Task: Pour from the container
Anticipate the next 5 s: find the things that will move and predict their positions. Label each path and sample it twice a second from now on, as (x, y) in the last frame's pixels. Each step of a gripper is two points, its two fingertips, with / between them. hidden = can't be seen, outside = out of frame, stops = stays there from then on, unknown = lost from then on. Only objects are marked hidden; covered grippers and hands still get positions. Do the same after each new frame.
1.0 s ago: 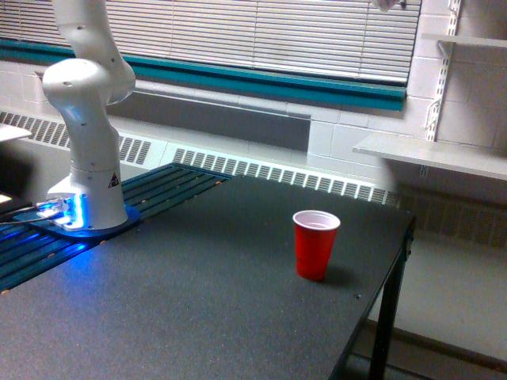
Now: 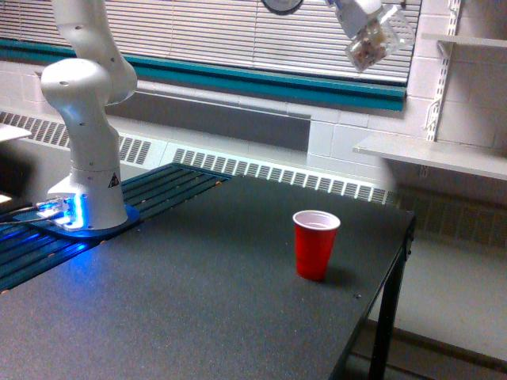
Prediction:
clear plastic cup: (381, 38) (353, 62) (332, 80) (317, 100) (299, 127) (288, 146) (280, 163) (281, 169) (282, 173) (282, 167) (281, 161)
wrapped candies: (368, 49) (339, 74) (317, 92) (303, 111) (286, 136) (275, 154) (269, 168) (269, 174) (269, 177) (269, 169) (268, 162)
red and white wrapped candy: (379, 52) (350, 77) (329, 95) (315, 116) (298, 142) (286, 159) (280, 175) (280, 182) (280, 184) (280, 178) (280, 172)
robot gripper: (378, 43)/(380, 35) (347, 66)/(352, 61) (326, 86)/(331, 80) (311, 106)/(316, 101) (293, 133)/(299, 127) (280, 153)/(288, 146) (273, 169)/(281, 163) (274, 176)/(282, 169) (274, 178)/(282, 172) (273, 170)/(282, 165) (273, 162)/(281, 158)

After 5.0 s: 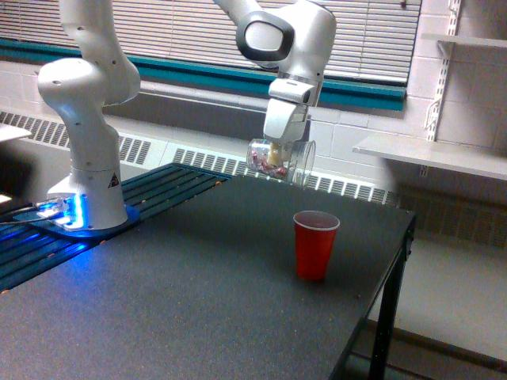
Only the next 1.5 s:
red plastic cup: (315, 245) (315, 245) (320, 247) (328, 250)
wrapped candies: (268, 162) (269, 162) (288, 176) (308, 192)
red and white wrapped candy: (280, 172) (289, 176) (318, 230) (340, 298)

